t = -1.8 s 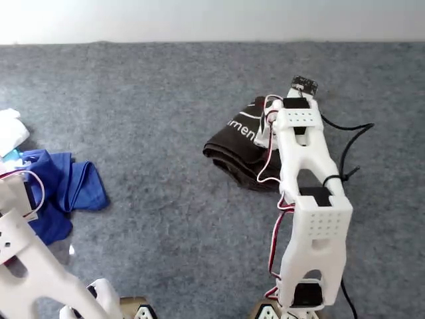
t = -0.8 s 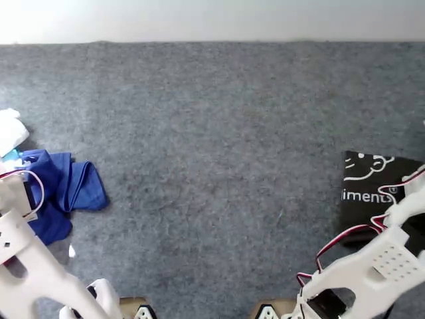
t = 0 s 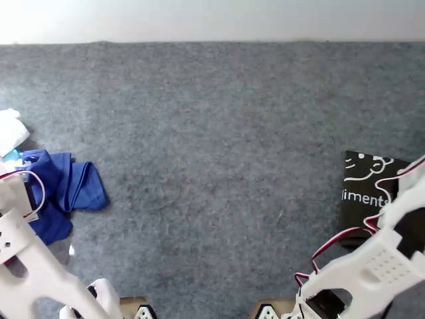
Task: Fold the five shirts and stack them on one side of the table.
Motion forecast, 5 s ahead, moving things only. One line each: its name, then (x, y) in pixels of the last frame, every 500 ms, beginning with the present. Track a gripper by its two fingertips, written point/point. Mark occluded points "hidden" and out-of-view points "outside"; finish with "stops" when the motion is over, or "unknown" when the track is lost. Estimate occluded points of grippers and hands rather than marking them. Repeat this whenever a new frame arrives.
blue printed shirt: (53, 194) (53, 194) (53, 194) (53, 194) (53, 193) (56, 180) (111, 158) (189, 154) (190, 176) (190, 199) (189, 203)
left gripper: (36, 194)/(21, 197) (36, 194)/(21, 197) (39, 194)/(23, 196) (37, 191)/(25, 192) (35, 187)/(28, 189) (48, 150)/(42, 151) (114, 110)/(107, 108) (172, 117)/(165, 114) (120, 152)/(110, 150) (69, 187)/(55, 187) (56, 195)/(42, 195)
right gripper: (406, 199)/(418, 208) (379, 210)/(390, 219) (396, 194)/(411, 201) (385, 212)/(400, 217) (374, 229)/(389, 233) (369, 236)/(385, 239) (369, 236)/(385, 239) (356, 234)/(371, 235) (322, 230)/(335, 223) (288, 226)/(299, 212) (271, 219)/(279, 207)

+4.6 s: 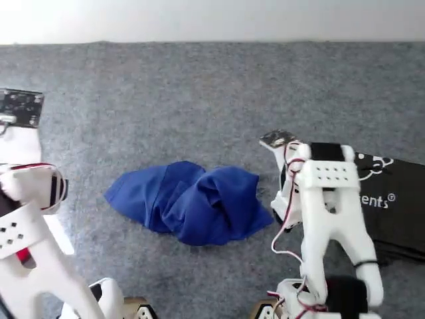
blue printed shirt: (191, 203) (189, 203) (187, 202) (185, 201) (187, 185) (203, 179) (205, 179) (209, 178) (212, 177) (204, 162) (180, 110)
left gripper: (58, 194)/(44, 194) (56, 195)/(42, 195) (53, 196)/(39, 196) (50, 197)/(37, 197) (50, 193)/(37, 195) (98, 200)/(83, 197) (170, 200)/(153, 190) (186, 189)/(173, 181) (202, 178)/(193, 173) (164, 138)/(158, 136) (67, 56)/(59, 57)
right gripper: (282, 225)/(292, 209) (268, 217)/(276, 206) (254, 210)/(260, 203) (240, 203)/(244, 199) (258, 174)/(263, 170) (278, 154)/(283, 149) (281, 158)/(285, 152) (282, 155)/(287, 150) (283, 153)/(288, 148) (288, 146)/(293, 141) (303, 94)/(309, 89)

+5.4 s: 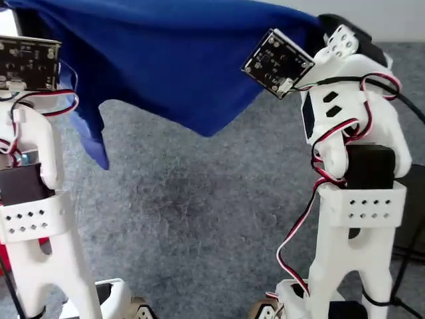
blue printed shirt: (166, 61) (176, 150) (190, 177) (190, 195) (189, 198) stops
left gripper: (27, 6)/(17, 8) (112, 118)/(106, 114) (119, 205)/(114, 204) (120, 221)/(109, 213) (123, 203)/(108, 194) (138, 193)/(120, 182) (149, 202)/(135, 188) (152, 196)/(141, 186) (149, 192)/(140, 185) (144, 197)/(135, 187) (146, 201)/(139, 192)
right gripper: (315, 23)/(323, 17) (284, 134)/(289, 129) (290, 181)/(294, 176) (293, 194)/(297, 190) (295, 196)/(299, 191) (294, 212)/(298, 207) stops

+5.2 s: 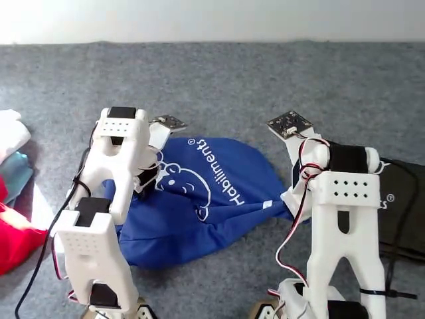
blue printed shirt: (191, 199) (187, 190) (173, 136) (178, 118) (184, 139) (187, 149) (190, 157) (193, 165) (197, 136) (199, 134) (199, 151)
left gripper: (144, 197)/(139, 193) (135, 159)/(129, 158) (61, 53)/(50, 49) (1, 53)/(0, 54) (0, 92)/(0, 94) (27, 84)/(25, 85) (61, 65)/(57, 64) (95, 46)/(89, 43) (116, 14)/(107, 13) (127, 28)/(120, 26) (128, 84)/(122, 82)
right gripper: (294, 212)/(298, 207) (298, 195)/(303, 191) (319, 144)/(327, 138) (365, 61)/(379, 53) (401, 85)/(416, 78) (379, 87)/(392, 80) (342, 84)/(352, 78) (306, 80)/(312, 76) (303, 55)/(309, 50) (303, 65)/(309, 60) (302, 100)/(308, 96)

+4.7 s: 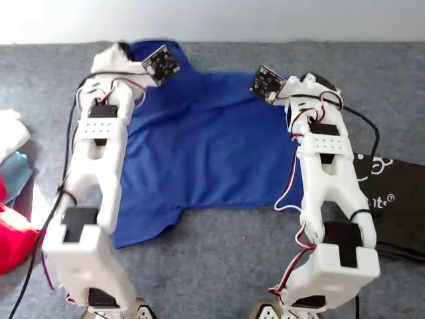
blue printed shirt: (199, 143) (199, 157) (199, 171) (199, 177) stops
left gripper: (130, 47)/(124, 44) (126, 110)/(120, 108) (122, 173)/(117, 172) (121, 202)/(116, 201) (122, 208)/(117, 207) (119, 206)/(113, 205) (115, 204)/(110, 203) (108, 203)/(97, 196) (100, 193)/(83, 180) (106, 155)/(89, 154) (121, 144)/(108, 142)
right gripper: (302, 80)/(308, 75) (302, 114)/(308, 110) (302, 148)/(307, 144) (302, 163)/(307, 159) (301, 164)/(306, 160) (300, 175)/(304, 172) (298, 186)/(302, 183) (300, 192)/(308, 185) (304, 192)/(318, 182) (307, 193)/(322, 186) (305, 201)/(321, 195)

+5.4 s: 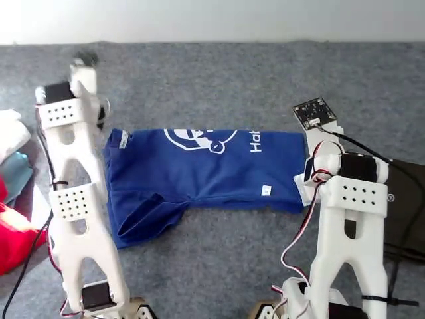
left gripper: (104, 130)/(94, 130) (134, 136)/(121, 135) (120, 142)/(112, 142) (68, 167)/(59, 169) (16, 193)/(7, 196) outside outside outside outside outside outside
right gripper: (305, 201)/(321, 195) (305, 201)/(321, 195) (305, 201)/(321, 195) (274, 200)/(289, 191) (243, 198)/(256, 187) (216, 210)/(226, 196) (190, 223)/(196, 205) (165, 235)/(168, 215) (148, 245)/(151, 229) (140, 245)/(144, 233) (140, 239)/(142, 232)

